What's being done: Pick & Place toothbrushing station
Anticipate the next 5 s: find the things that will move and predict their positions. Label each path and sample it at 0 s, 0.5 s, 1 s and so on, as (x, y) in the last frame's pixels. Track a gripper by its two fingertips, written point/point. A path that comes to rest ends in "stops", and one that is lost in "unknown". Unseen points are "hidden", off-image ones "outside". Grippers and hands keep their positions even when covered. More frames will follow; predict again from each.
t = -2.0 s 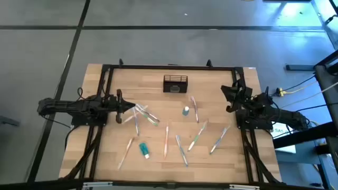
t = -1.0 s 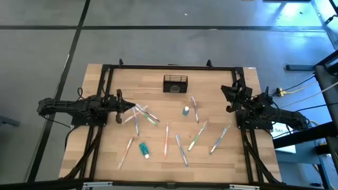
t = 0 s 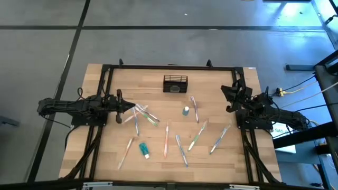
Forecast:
robot's left gripper: (136, 105)/(136, 105) (136, 105)/(136, 105) (136, 105)/(136, 105) (136, 105)/(136, 105) (136, 105)/(136, 105) (136, 105)/(136, 105) (136, 105)/(136, 105) (135, 103)/(135, 104) (134, 101)/(134, 101) (134, 100)/(134, 101) (133, 95)/(133, 95)
robot's right gripper: (221, 88)/(222, 86) (221, 88)/(222, 86) (221, 88)/(222, 86) (221, 88)/(222, 86) (221, 88)/(222, 86) (221, 88)/(222, 86) (221, 88)/(222, 86) (224, 86)/(225, 84) (223, 87)/(223, 86) (220, 90)/(221, 86) (206, 94)/(206, 88)

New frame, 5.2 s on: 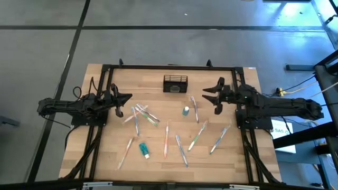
small teal bottle with white cap: (186, 111) (186, 111) (186, 111) (186, 111) (186, 111) (186, 111) (186, 111) (186, 111) (186, 110) (185, 108) (177, 100)
robot's right gripper: (201, 96)/(202, 91) (196, 106)/(196, 101) (192, 109)/(192, 104) (185, 111)/(186, 106) (185, 112)/(186, 105) (186, 113)/(188, 104) (185, 114)/(187, 105) (185, 112)/(187, 106) (186, 111)/(186, 108) (183, 109)/(184, 106) (177, 99)/(179, 96)

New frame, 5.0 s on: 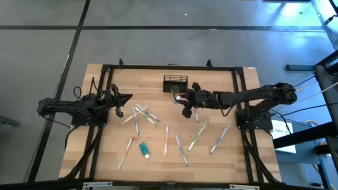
small teal bottle with white cap: (177, 100) (178, 87) (178, 79) hidden hidden hidden hidden hidden hidden hidden hidden
robot's right gripper: (177, 99)/(179, 96) (177, 83)/(180, 80) (179, 77)/(182, 75) (178, 73)/(180, 71) (175, 76)/(178, 75) (177, 77)/(180, 75) (179, 78)/(182, 76) (177, 80)/(180, 79) stops

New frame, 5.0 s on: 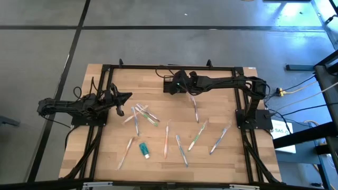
robot's right gripper: (176, 81)/(179, 79) (176, 82)/(179, 81) (176, 83)/(179, 81) (176, 83)/(179, 82) (177, 83)/(179, 81) (176, 84)/(180, 81) (175, 81)/(179, 78) (175, 80)/(178, 76) (181, 79)/(184, 75) (192, 77)/(196, 73) (206, 81)/(210, 78)

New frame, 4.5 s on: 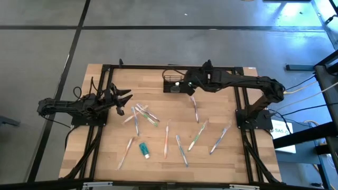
robot's left gripper: (131, 91)/(133, 95) (131, 91)/(132, 96) (133, 101)/(133, 107) (138, 105)/(137, 110) (148, 115)/(146, 121) (151, 127)/(149, 132) (151, 140)/(148, 145) (152, 149)/(148, 154) (150, 155)/(145, 161) (149, 155)/(144, 160) (147, 152)/(142, 157)
robot's right gripper: (192, 77)/(196, 73) (206, 81)/(210, 78) (206, 88)/(211, 85) (194, 98)/(196, 93) (192, 98)/(194, 93) stops

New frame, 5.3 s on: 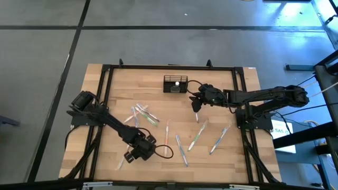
teal toothpaste tube with white cap: hidden hidden hidden hidden hidden (161, 120) (166, 97) (168, 83) (172, 75) (174, 76) (174, 78)
robot's left gripper: (146, 150)/(141, 154) (147, 151)/(143, 154) (147, 153)/(144, 155) (150, 152)/(147, 154) (159, 140)/(157, 142) (168, 119)/(167, 122) (170, 94)/(170, 98) (170, 78)/(171, 82) (174, 69)/(175, 72) (176, 70)/(176, 72) (177, 73)/(177, 75)

